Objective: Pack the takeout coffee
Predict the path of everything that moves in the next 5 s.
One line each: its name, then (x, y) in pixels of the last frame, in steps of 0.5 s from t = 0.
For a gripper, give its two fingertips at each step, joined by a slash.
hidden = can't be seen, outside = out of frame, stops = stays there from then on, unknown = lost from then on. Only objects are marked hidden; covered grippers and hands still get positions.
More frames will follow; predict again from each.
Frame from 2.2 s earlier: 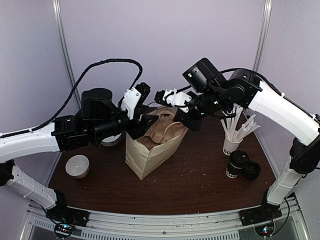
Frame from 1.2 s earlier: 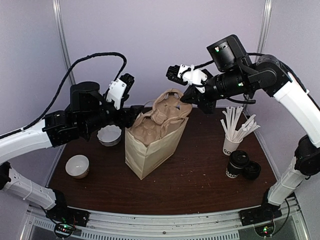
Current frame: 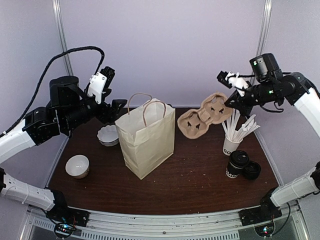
cream paper bag: (146, 139) (146, 139) (146, 139) (146, 139) (146, 139) (146, 139) (147, 139) (148, 139) (146, 142) (140, 146) (137, 149)
brown cardboard cup carrier: (205, 116) (201, 169) (201, 183) (202, 185) stops
robot's left gripper: (111, 91)/(126, 101) (109, 92)/(125, 103) (121, 94)/(135, 105) (128, 94)/(141, 103) (130, 93)/(139, 99) (132, 107)/(141, 111) (137, 110)/(139, 111) (138, 112)/(139, 112) (140, 114)/(140, 114) (133, 123)/(133, 123) (133, 125)/(133, 125)
robot's right gripper: (226, 104)/(226, 104) (218, 156)/(218, 156) (214, 170)/(215, 164) (218, 164)/(219, 155) (218, 161)/(218, 152) (217, 159)/(217, 149) (217, 159)/(217, 150) (217, 159)/(216, 147) (213, 148)/(213, 128) (209, 175)/(202, 164) (210, 189)/(201, 180)

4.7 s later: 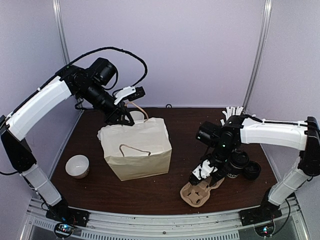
cream paper bag: (137, 149) (138, 149) (138, 149) (139, 149) (139, 149) (138, 149) (140, 150) (156, 154) (159, 161) (159, 165) (163, 167)
brown cardboard cup carrier: (202, 185) (202, 185) (202, 185) (202, 185) (202, 185) (204, 169) (188, 123) (153, 112) (149, 131) (157, 139) (164, 144)
robot's left gripper: (133, 124)/(133, 124) (133, 125)/(133, 125) (133, 125)/(133, 125) (134, 126)/(134, 126) (134, 126)/(134, 126) (135, 125)/(135, 125) (141, 124)/(141, 124) (151, 124)/(151, 124) (155, 128)/(155, 128) (154, 130)/(154, 130) (154, 129)/(155, 132)
robot's right gripper: (211, 185)/(202, 177) (208, 189)/(200, 180) (206, 188)/(199, 181) (206, 189)/(199, 182) (205, 189)/(200, 184) (206, 173)/(202, 166) (197, 129)/(192, 119) (158, 120)/(153, 110) (153, 139)/(149, 131) (161, 144)/(158, 135) (167, 148)/(165, 140)

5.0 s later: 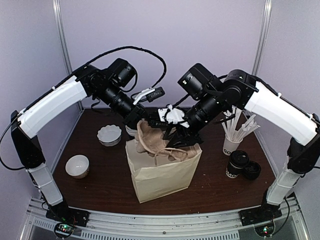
cream paper bag: (163, 167) (165, 167) (166, 164) (164, 163) (164, 163) (163, 163) (162, 160) (164, 155) (164, 151) (164, 157) (164, 168)
brown cardboard cup carrier: (164, 145) (165, 154) (166, 160) hidden hidden hidden hidden hidden hidden (165, 169) (165, 171)
robot's left gripper: (153, 129)/(155, 132) (140, 113)/(145, 121) (123, 100)/(132, 110) (122, 103)/(131, 113) (119, 104)/(129, 114) (122, 106)/(131, 117) (142, 113)/(147, 123) (163, 107)/(164, 108) (171, 100)/(171, 100) (165, 126)/(165, 126) (168, 168)/(168, 168)
robot's right gripper: (167, 149)/(165, 140) (168, 160)/(165, 152) (167, 164)/(165, 157) (167, 170)/(165, 162) (168, 173)/(166, 163) (169, 167)/(166, 153) (174, 149)/(170, 132) (185, 138)/(181, 121) (225, 124)/(223, 107) (218, 126)/(217, 110) (215, 129)/(214, 115)

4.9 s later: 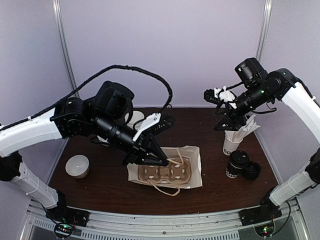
cream paper bag: (165, 167) (164, 177) (164, 184) (164, 161) (164, 152) (164, 150) stops
robot's left gripper: (167, 163)/(167, 163) (167, 174)/(167, 175) (168, 189)/(168, 189) (168, 145)/(168, 145) (158, 115)/(164, 127) (138, 95)/(146, 113) (128, 108)/(140, 127) (124, 99)/(138, 117) stops
robot's right gripper: (215, 129)/(215, 115) (213, 130)/(213, 116) (215, 133)/(214, 118) (221, 130)/(223, 114) (230, 139)/(233, 123) (239, 152)/(241, 137) (242, 157)/(245, 142) (239, 158)/(243, 144) (238, 162)/(242, 148) stops

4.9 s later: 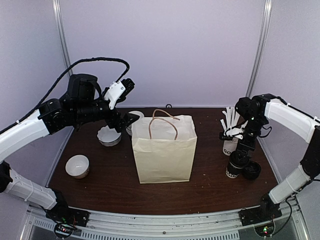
black lidded coffee cup: (237, 164) (237, 164) (238, 163) (235, 163) (232, 163) (224, 136) (213, 104) (192, 122) (177, 136) (174, 143) (174, 152)
robot's left gripper: (125, 99)/(139, 117) (125, 99)/(139, 117) (126, 99)/(139, 118) (148, 98)/(155, 115) (159, 112)/(162, 121) (162, 120)/(162, 120) (162, 120)/(162, 120) (161, 119)/(161, 119) (162, 122)/(162, 122) (160, 121)/(161, 123) (152, 117)/(156, 127)
robot's right gripper: (238, 162)/(241, 148) (238, 164)/(241, 151) (239, 162)/(242, 150) (238, 163)/(240, 151) (238, 165)/(240, 152) (242, 138)/(243, 123) (231, 107)/(229, 91) (208, 128)/(203, 108) (185, 139)/(182, 120) (179, 147)/(175, 127) (184, 157)/(179, 136)

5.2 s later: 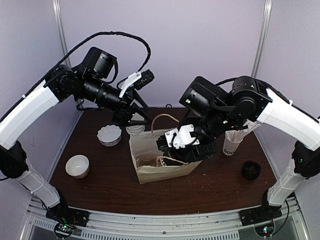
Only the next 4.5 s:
cream paper bag: (165, 155) (166, 160) (171, 169) (171, 169) (173, 174) (173, 171) (174, 175) (173, 177) (174, 175) (174, 169)
brown cardboard cup carrier: (162, 167) (163, 167) (164, 168) (165, 169) (168, 171) (167, 169) (170, 171) stops
robot's left gripper: (149, 111)/(151, 123) (141, 112)/(147, 123) (144, 116)/(151, 127) (150, 123)/(155, 132) (153, 135)/(158, 143) (158, 139)/(162, 146) (167, 148)/(170, 156) (169, 150)/(173, 159) (168, 145)/(173, 154) (166, 144)/(171, 153)
robot's right gripper: (186, 159)/(180, 139) (191, 169)/(182, 150) (197, 179)/(186, 161) (196, 177)/(186, 160) (199, 180)/(189, 163) (194, 173)/(186, 156) (199, 178)/(190, 160) (198, 178)/(190, 161) (191, 177)/(183, 161) (188, 176)/(180, 160)

